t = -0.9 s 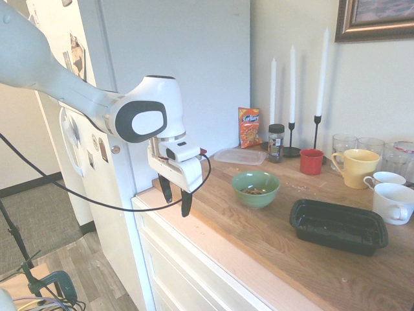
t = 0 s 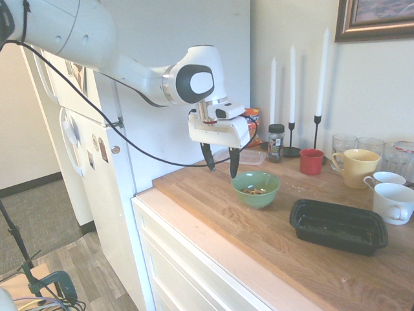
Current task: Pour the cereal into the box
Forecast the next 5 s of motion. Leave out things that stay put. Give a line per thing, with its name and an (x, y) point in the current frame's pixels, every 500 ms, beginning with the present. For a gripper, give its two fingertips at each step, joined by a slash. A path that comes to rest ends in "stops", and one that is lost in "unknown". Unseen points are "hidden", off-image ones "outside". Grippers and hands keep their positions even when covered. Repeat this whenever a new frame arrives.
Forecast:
green bowl: (256, 189) (256, 189) (256, 189) (255, 189) (253, 188) (256, 187) (270, 179) (285, 172) (299, 165) (303, 170) (306, 176)
brown cereal flakes: (254, 192) (254, 192) (254, 192) (254, 192) (254, 192) (256, 191) (269, 186) (282, 180) (296, 175) (300, 181) (304, 187)
robot gripper: (213, 171)/(233, 178) (222, 168)/(241, 173) (228, 176)/(246, 182) (227, 182)/(241, 190) (232, 185)/(242, 192) (235, 185)/(241, 190) (248, 176)/(254, 181) (262, 167)/(267, 171) (275, 157)/(279, 161) (282, 157)/(286, 162) (290, 157)/(293, 162)

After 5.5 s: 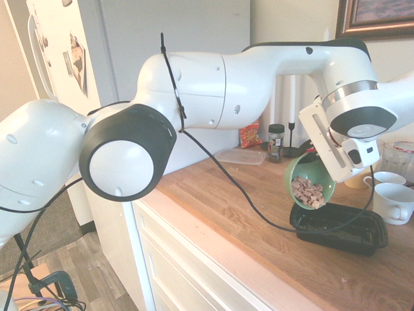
green bowl: (309, 181) (310, 179) (309, 178) (310, 175) (311, 172) (301, 169) (285, 166) (269, 163) (258, 167) (249, 174) (241, 182)
brown cereal flakes: (308, 192) (315, 205) (318, 215) (320, 219) (321, 224) stops
robot gripper: (297, 157)/(299, 163) (301, 155)/(303, 161) (303, 152)/(306, 158) (303, 149)/(307, 155) (303, 145)/(308, 153) (291, 147)/(296, 154) (270, 153)/(276, 158) (250, 159)/(256, 162) (238, 167)/(243, 169) (231, 175)/(236, 178) (224, 184)/(229, 187)

